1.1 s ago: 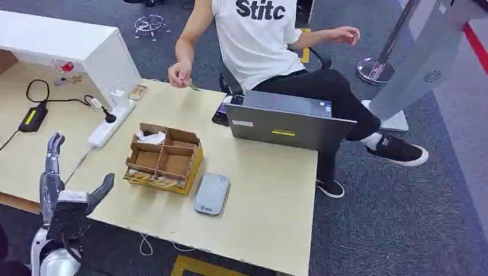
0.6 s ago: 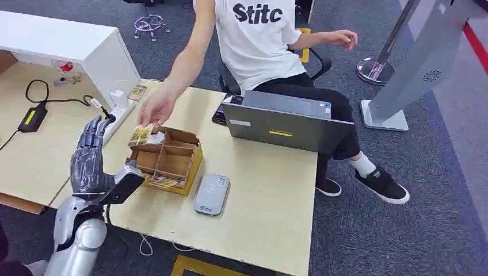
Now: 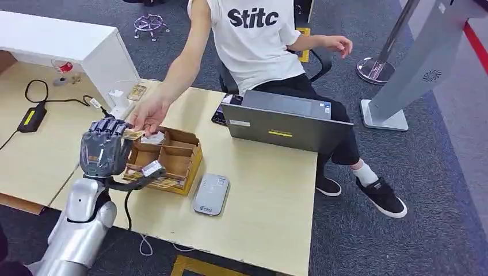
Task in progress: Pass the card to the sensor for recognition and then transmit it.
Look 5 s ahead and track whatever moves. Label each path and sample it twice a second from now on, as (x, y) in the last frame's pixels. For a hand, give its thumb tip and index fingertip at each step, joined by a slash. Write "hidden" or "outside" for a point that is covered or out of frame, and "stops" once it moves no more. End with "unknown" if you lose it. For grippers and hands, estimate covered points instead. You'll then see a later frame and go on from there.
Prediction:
yellow printed card: (133, 134) (159, 146) (188, 166) (201, 182) (202, 179) (197, 164) (169, 140) (170, 108) (193, 103) (203, 111) (203, 111)
robot hand: (130, 140)/(129, 127) (156, 151)/(157, 140) (186, 171)/(187, 161) (200, 186)/(202, 176) (200, 183)/(203, 174) (194, 168)/(196, 159) (164, 146)/(165, 137) (157, 157)/(155, 133) (173, 183)/(175, 149) (179, 196)/(186, 160) (174, 197)/(182, 161)
human hand on the left: (137, 128)/(146, 133) (212, 95)/(195, 112) (228, 92)/(212, 111) (224, 94)/(217, 112) (204, 105)/(200, 118) (174, 119)/(167, 127) (156, 123)/(157, 129) (168, 103)/(169, 108) (197, 90)/(191, 97) (217, 91)/(215, 99) (222, 92)/(222, 100)
human hand on the right: (341, 48)/(348, 55) (339, 54)/(346, 61) (334, 64)/(343, 72) (259, 47)/(254, 58) (208, 25)/(193, 36) (205, 9)/(190, 17) (203, 1)/(188, 9) (200, 6)/(188, 17) (196, 18)/(188, 28) (194, 32)/(189, 39) (195, 41)/(190, 48)

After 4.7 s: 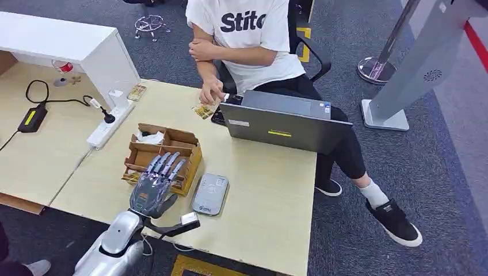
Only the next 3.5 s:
yellow printed card: hidden hidden (162, 182) (162, 182) (160, 182) hidden hidden (129, 111)
robot hand: (175, 197)/(184, 161) (173, 197)/(181, 162) (169, 201)/(178, 165) (163, 198)/(172, 163) (162, 192)/(167, 173) (160, 184)/(162, 175) (137, 143)/(136, 134) (127, 122)/(125, 111)
human hand on the left: (221, 91)/(223, 99) (222, 93)/(222, 100) (220, 95)/(214, 108) (219, 97)/(214, 109) (201, 95)/(191, 103) (184, 115)/(169, 123) (141, 120)/(120, 126) (127, 109)/(124, 118)
human hand on the right: (195, 40)/(189, 45) (194, 41)/(190, 50) (194, 43)/(189, 50) (196, 42)/(191, 50) (197, 43)/(191, 49) (199, 47)/(197, 52) (202, 57)/(200, 62) (201, 61)/(200, 66)

